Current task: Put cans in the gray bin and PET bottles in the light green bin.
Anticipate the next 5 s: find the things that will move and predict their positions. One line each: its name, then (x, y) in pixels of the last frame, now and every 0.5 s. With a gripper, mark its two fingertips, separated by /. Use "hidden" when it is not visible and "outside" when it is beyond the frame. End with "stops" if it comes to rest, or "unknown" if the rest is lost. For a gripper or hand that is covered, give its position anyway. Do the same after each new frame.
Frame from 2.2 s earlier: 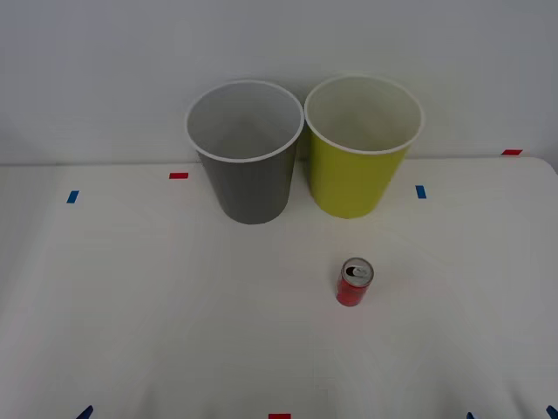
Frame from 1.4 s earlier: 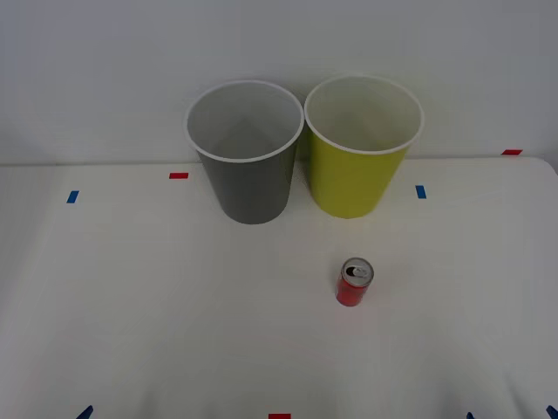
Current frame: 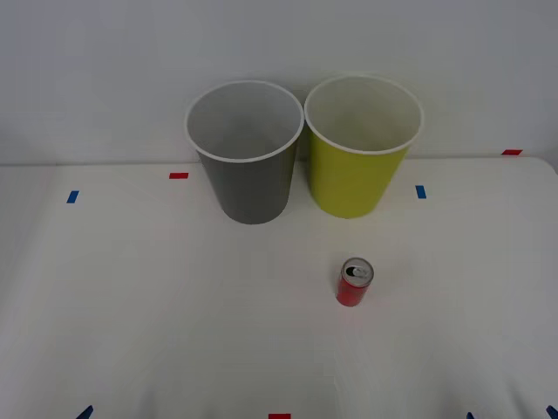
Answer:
robot's right gripper: (473, 416)/(547, 409) (473, 416)/(547, 409) (473, 416)/(547, 409) (473, 416)/(547, 409) (473, 416)/(547, 409) (453, 406)/(524, 401) (391, 369)/(452, 351) (352, 324)/(407, 306) (335, 297)/(389, 281) (331, 278)/(384, 263) (337, 265)/(374, 255)

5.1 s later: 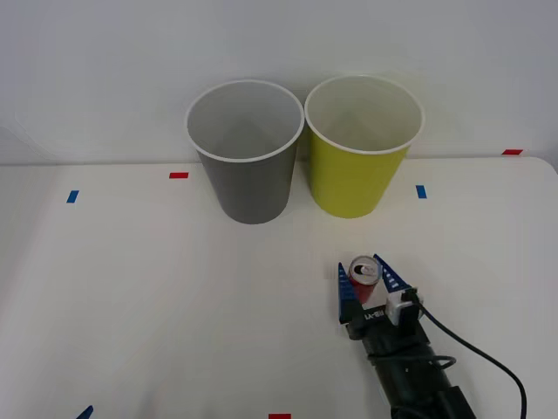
red soda can: (362, 280) (362, 279) (356, 256) (361, 220) (368, 182) (337, 141) (292, 99) (250, 62) (248, 94) (246, 127) (245, 147)
robot's right gripper: (340, 264)/(372, 256) (355, 260)/(356, 259) (347, 238)/(349, 238) (359, 214)/(361, 214) (359, 175)/(361, 174) (318, 107)/(320, 106) (254, 48)/(256, 47) (232, 41)/(234, 40) (232, 57)/(234, 56) (222, 58)/(233, 54) (182, 57)/(240, 37)

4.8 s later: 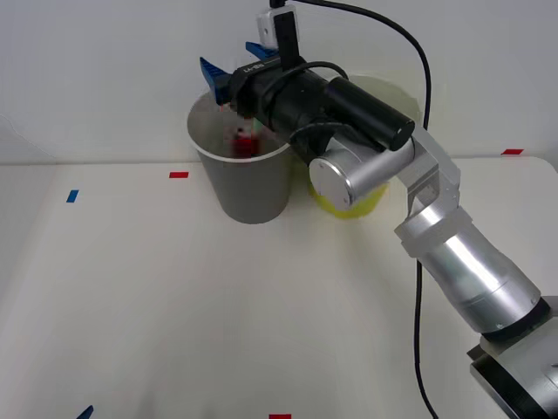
robot's right gripper: (200, 57)/(240, 44) (195, 64)/(255, 34) (291, 125)/(348, 93) (373, 167)/(434, 142) (397, 184)/(461, 181) (402, 207)/(466, 201) (438, 303)/(504, 296) (456, 386)/(525, 379) (451, 412)/(520, 403) stops

